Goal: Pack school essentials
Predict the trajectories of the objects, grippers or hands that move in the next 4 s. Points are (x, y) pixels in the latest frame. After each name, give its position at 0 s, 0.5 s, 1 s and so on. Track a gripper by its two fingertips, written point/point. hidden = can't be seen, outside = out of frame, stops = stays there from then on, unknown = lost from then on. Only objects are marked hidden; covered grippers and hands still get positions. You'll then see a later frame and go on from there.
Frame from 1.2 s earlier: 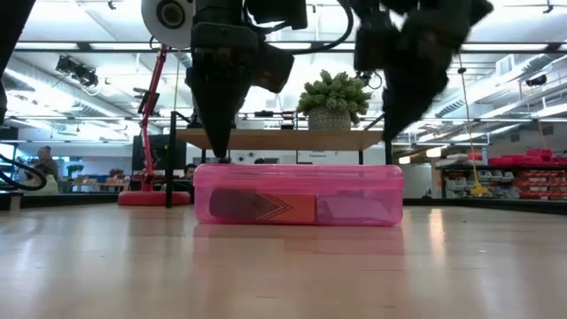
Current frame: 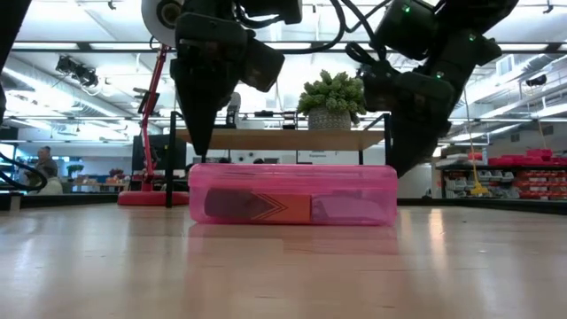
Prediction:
robot's left gripper: (201, 154)/(201, 154) (236, 87)/(236, 87) (202, 66)/(202, 65) (155, 74)/(155, 74) (124, 93)/(124, 93) (131, 87)/(130, 87) (133, 107)/(133, 107) (140, 50)/(139, 50) (144, 53)/(144, 52)
robot's right gripper: (388, 183)/(388, 183) (392, 94)/(392, 95) (436, 40)/(436, 41) (454, 56)/(454, 56) (443, 81)/(443, 82) (441, 84)/(441, 84) (443, 108)/(443, 108) stops

